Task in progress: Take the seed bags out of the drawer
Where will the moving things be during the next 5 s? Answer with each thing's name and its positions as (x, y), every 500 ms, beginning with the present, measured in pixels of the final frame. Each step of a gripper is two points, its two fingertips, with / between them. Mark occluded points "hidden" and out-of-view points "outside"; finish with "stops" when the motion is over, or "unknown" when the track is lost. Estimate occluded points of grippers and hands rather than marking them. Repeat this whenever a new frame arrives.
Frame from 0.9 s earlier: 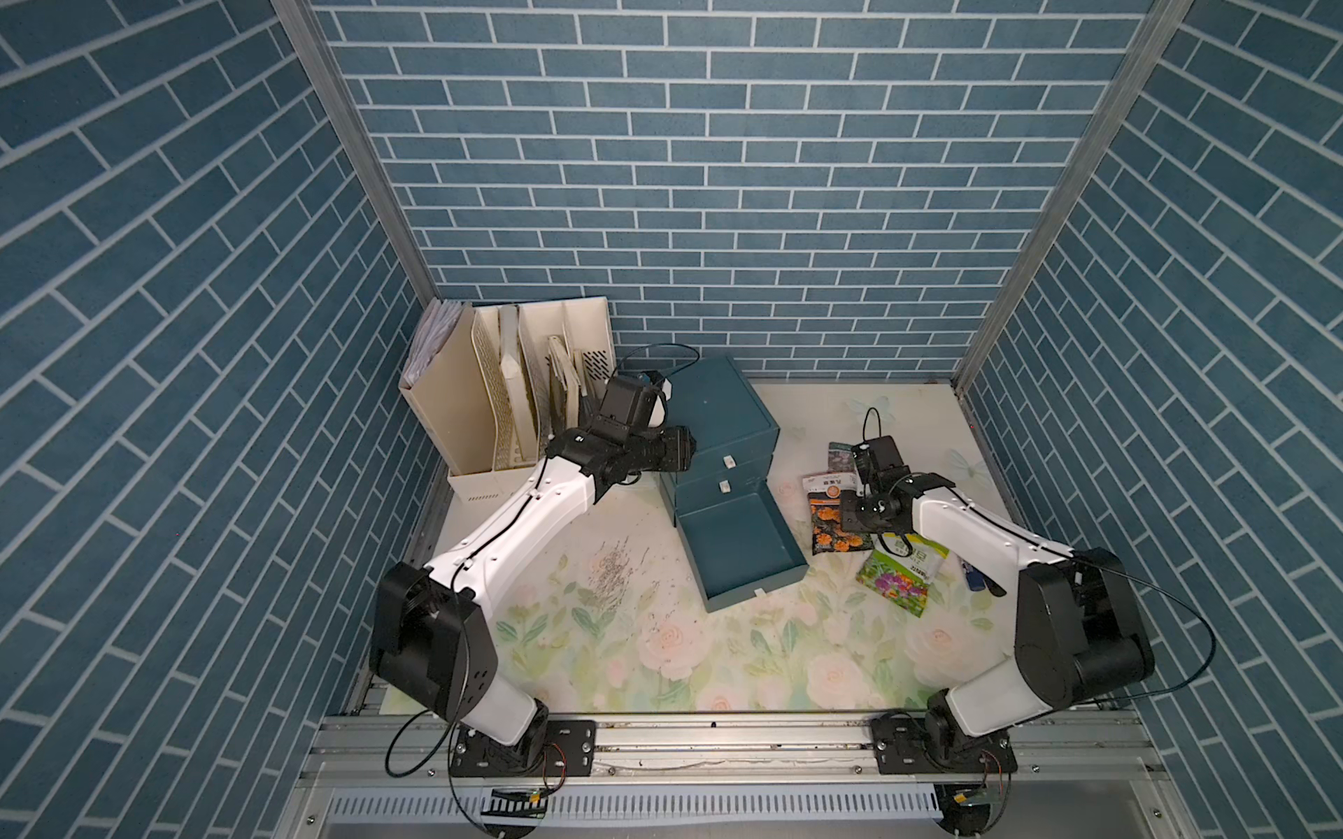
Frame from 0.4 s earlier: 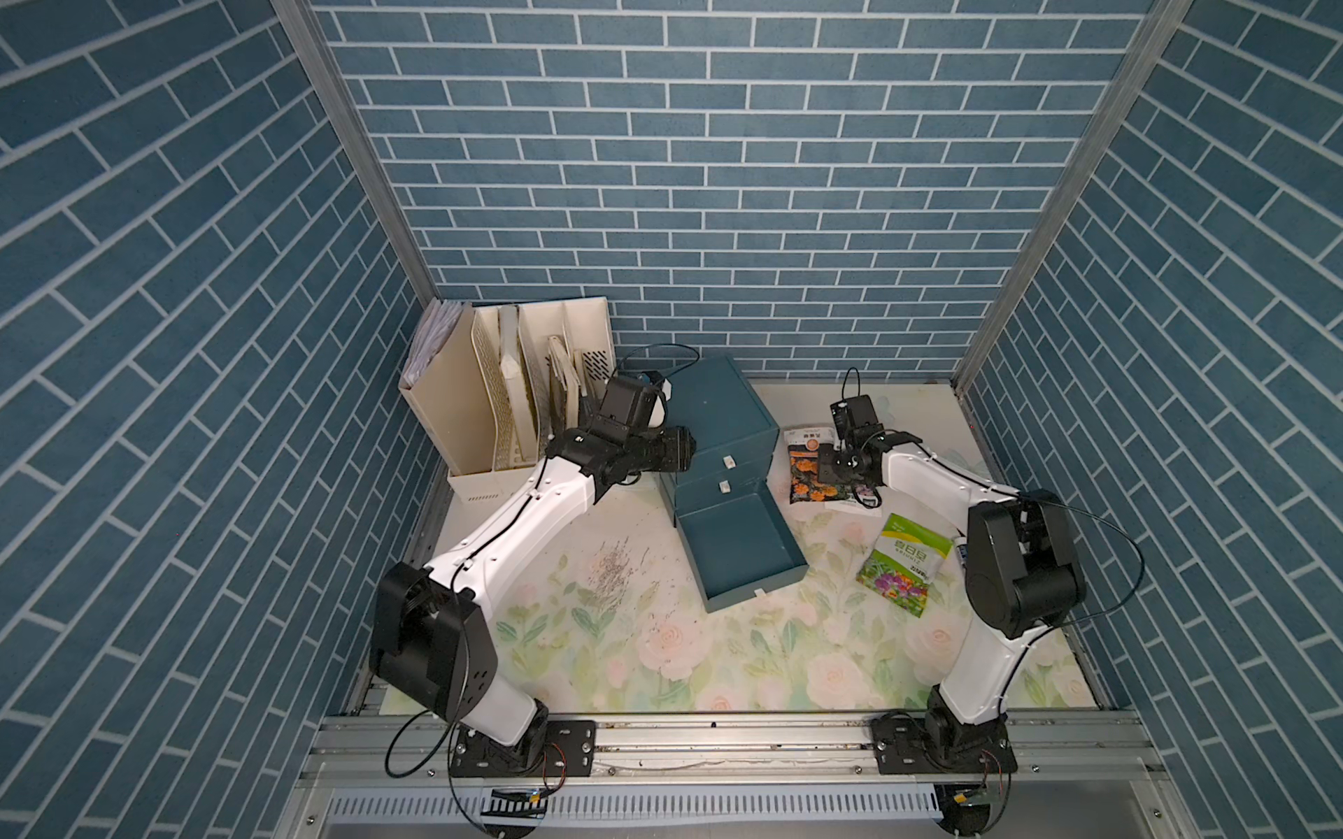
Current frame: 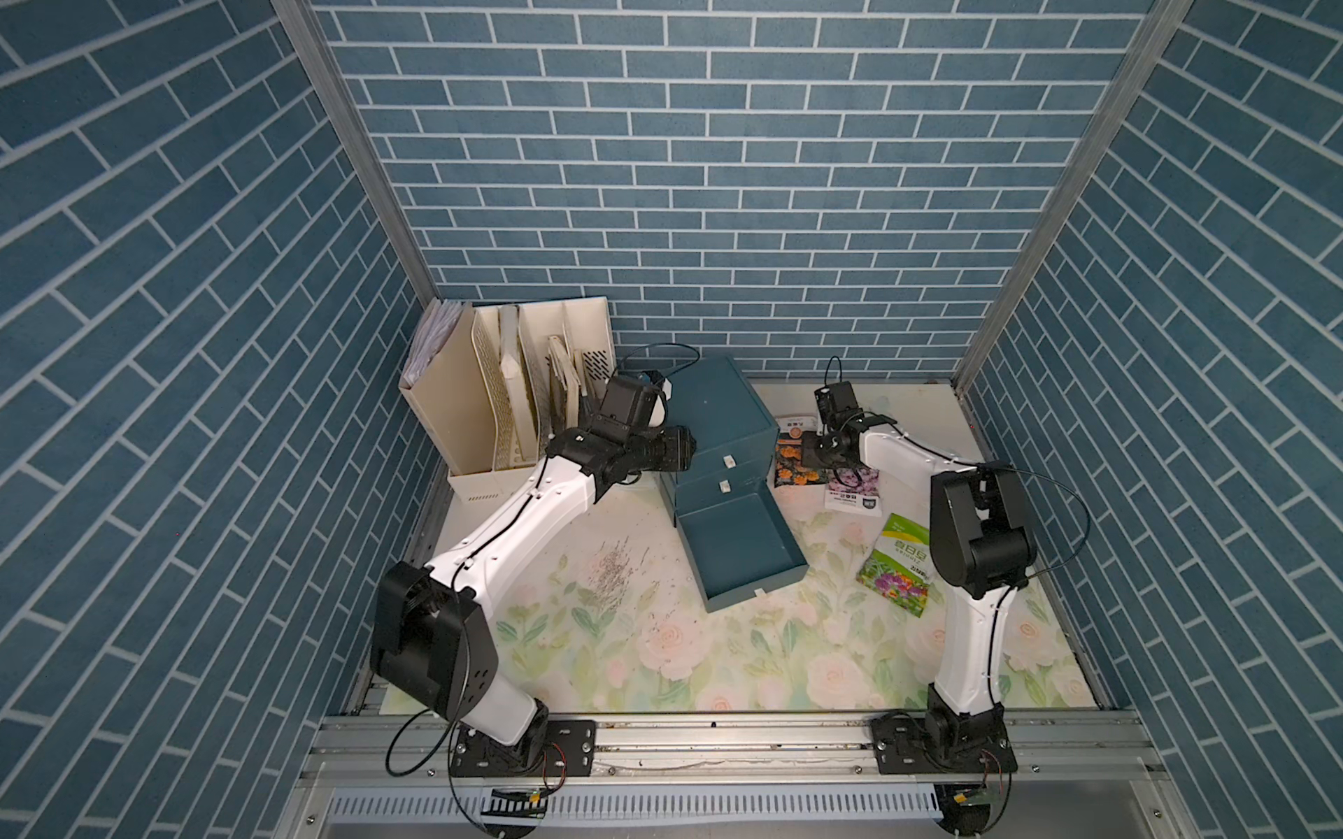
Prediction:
teal drawer: (741, 547) (741, 547) (741, 547) (741, 547) (741, 547) (741, 547) (740, 545) (736, 534) (729, 518) (719, 500) (712, 486)
robot's right gripper: (813, 455)/(814, 455) (800, 461)/(817, 462) (800, 474)/(823, 475) (782, 514)/(810, 512) (760, 598)/(788, 590) (749, 609)/(779, 598) (743, 593)/(772, 584) (739, 581)/(767, 572) (738, 555)/(764, 548) (726, 531)/(749, 524) (724, 515)/(747, 510)

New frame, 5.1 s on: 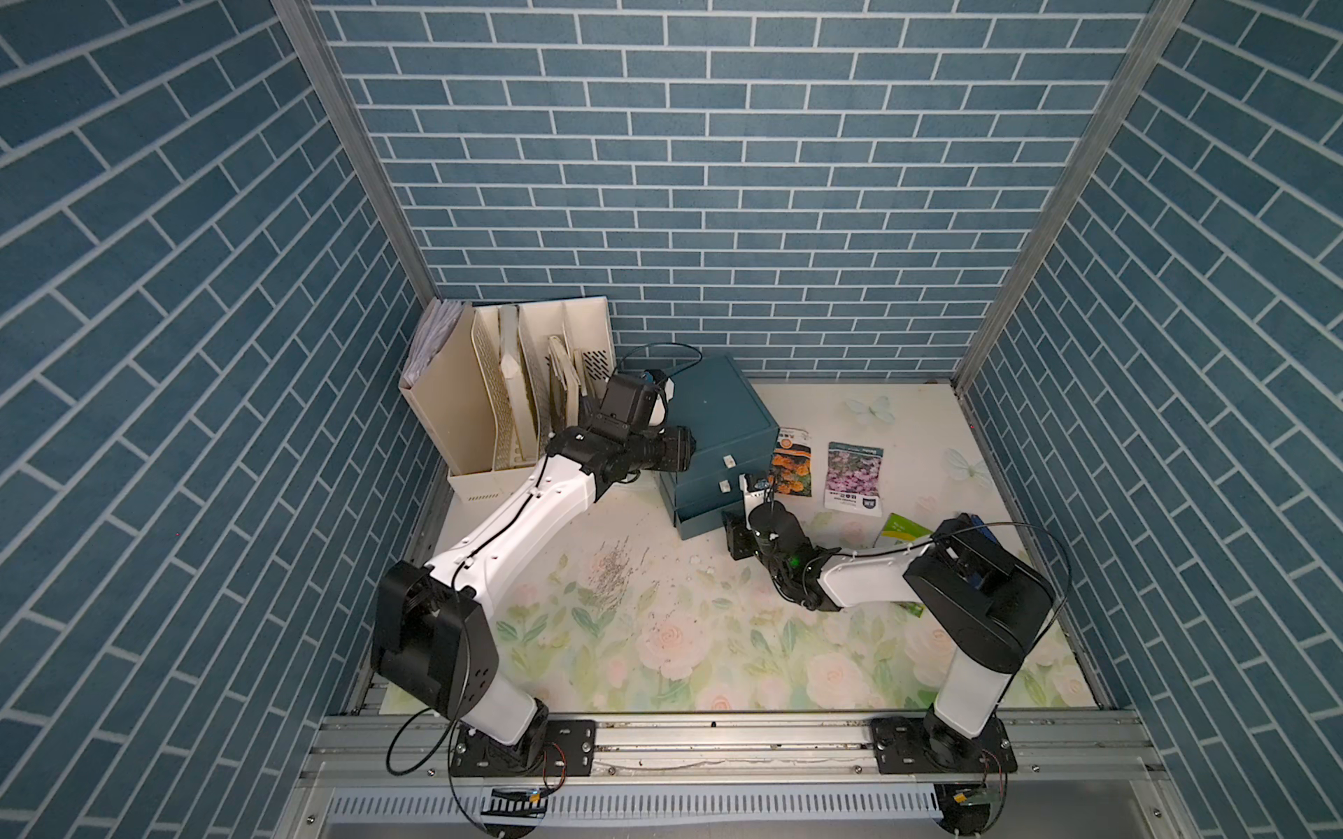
robot's left gripper: (664, 446)/(695, 448) (664, 446)/(695, 449) (664, 446)/(695, 449) (663, 446)/(695, 449) (656, 444)/(694, 446) (643, 443)/(694, 444) (631, 427)/(686, 428) (600, 438)/(657, 440) (565, 470)/(623, 469) (516, 495)/(573, 484) (504, 488)/(559, 477)
robot's right gripper: (724, 514)/(746, 509) (719, 507)/(741, 503) (720, 503)/(742, 498) (721, 505)/(743, 500) (745, 515)/(771, 509) (770, 515)/(806, 509) (796, 507)/(845, 505) (839, 493)/(890, 499) (891, 484)/(943, 497) stops

